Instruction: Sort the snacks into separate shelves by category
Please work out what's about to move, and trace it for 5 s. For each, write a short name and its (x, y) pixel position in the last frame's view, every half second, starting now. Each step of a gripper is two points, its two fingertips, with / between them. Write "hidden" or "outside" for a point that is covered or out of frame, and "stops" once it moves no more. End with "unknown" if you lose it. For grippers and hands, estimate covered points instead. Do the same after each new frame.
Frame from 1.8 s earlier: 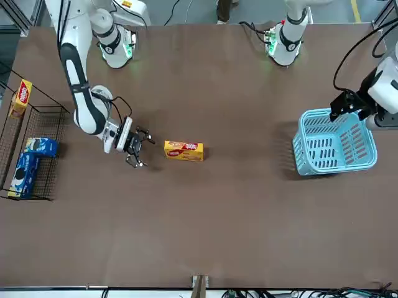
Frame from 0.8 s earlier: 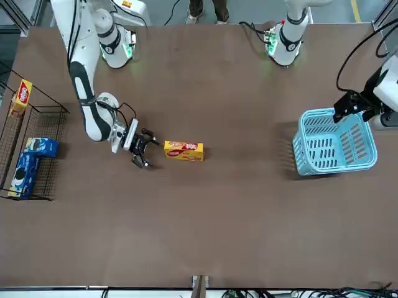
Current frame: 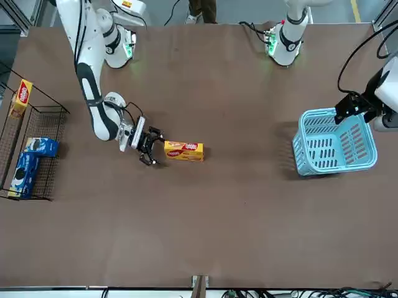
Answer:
yellow wafer box: (184, 151) (184, 151) (173, 160) (163, 170) (152, 179) (102, 197) (86, 199) (96, 198) (102, 194) (101, 184) (84, 168)
left gripper: (165, 140)/(159, 163) (167, 140)/(161, 163) (156, 148)/(150, 167) (144, 157)/(139, 171) (133, 165)/(129, 175) (86, 178)/(81, 188) (68, 178)/(64, 189) (80, 178)/(73, 185) (87, 175)/(79, 181) (84, 168)/(77, 174) (67, 154)/(59, 160)

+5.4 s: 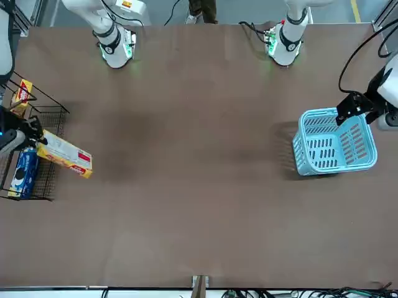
yellow wafer box: (64, 154) (43, 137) (21, 121) (9, 124) (2, 133) (1, 143) (0, 153) hidden hidden hidden hidden
left gripper: (47, 140)/(39, 146) (31, 123)/(23, 129) (16, 106)/(8, 112) outside outside outside outside outside outside outside outside

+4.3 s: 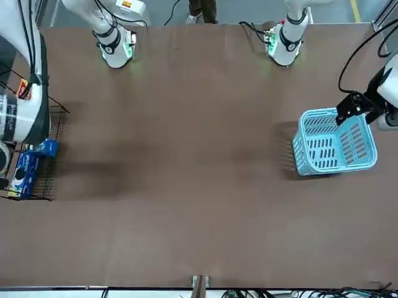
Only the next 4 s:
left gripper: outside outside outside (4, 163)/(1, 174) (19, 165)/(5, 177) (55, 169)/(37, 174) (69, 166)/(54, 170) (64, 144)/(47, 147) (53, 125)/(29, 127)

